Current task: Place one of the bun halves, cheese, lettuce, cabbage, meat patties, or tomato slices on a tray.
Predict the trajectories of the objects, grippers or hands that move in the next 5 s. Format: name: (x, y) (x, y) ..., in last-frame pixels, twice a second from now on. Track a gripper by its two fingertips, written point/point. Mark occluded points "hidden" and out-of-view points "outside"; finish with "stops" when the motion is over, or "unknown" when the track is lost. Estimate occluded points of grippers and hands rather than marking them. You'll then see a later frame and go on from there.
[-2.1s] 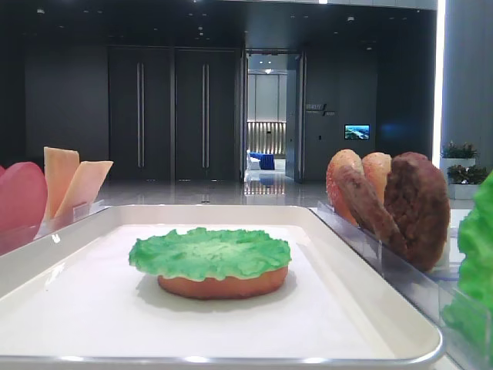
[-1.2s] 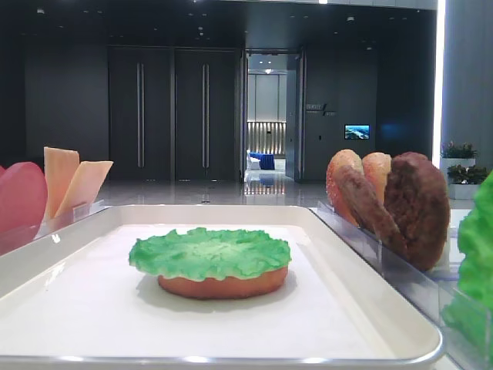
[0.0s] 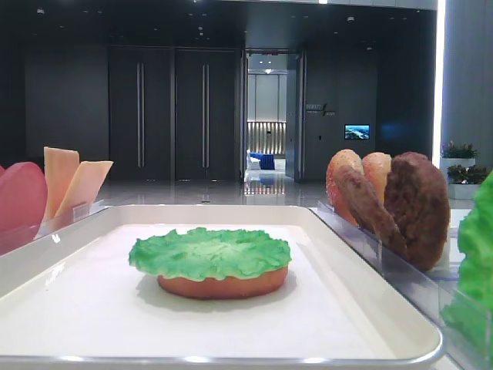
red tomato slice: (18, 210) (18, 210) (18, 210) (18, 210) (18, 210) (18, 210) (18, 210) (20, 210) (21, 211) (41, 173) (114, 124)
black robot gripper: outside outside outside outside (44, 86)/(0, 87) (51, 111)/(0, 113) (65, 160)/(0, 162) (60, 173)/(8, 175) (46, 174)/(24, 175) (59, 136)/(41, 136) (120, 87)/(103, 90)

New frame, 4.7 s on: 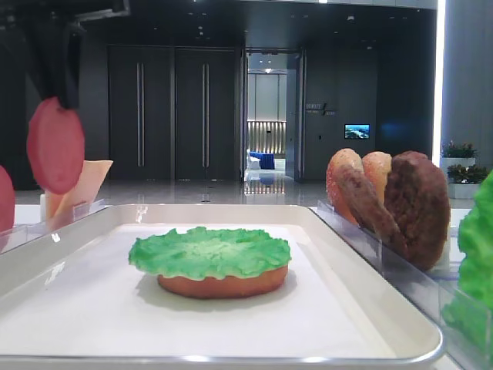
red tomato slice: (55, 145) (160, 108) (237, 113) (237, 140) (229, 161) (236, 179) (232, 186) (235, 196) (226, 208) (211, 219) (203, 233)
black robot gripper: (70, 107)/(51, 107) (158, 72)/(143, 77) (229, 75)/(214, 83) (230, 98)/(213, 105) (222, 116)/(205, 124) (227, 133)/(211, 143) (224, 140)/(208, 150) (227, 150)/(210, 159) (223, 159)/(193, 178) (214, 163)/(162, 195) (160, 133)/(109, 155)

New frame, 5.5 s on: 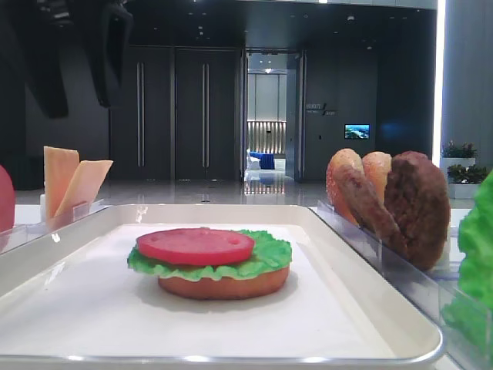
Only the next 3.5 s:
black robot gripper: (108, 105)/(58, 116) (110, 36)/(59, 42) outside outside outside outside outside outside

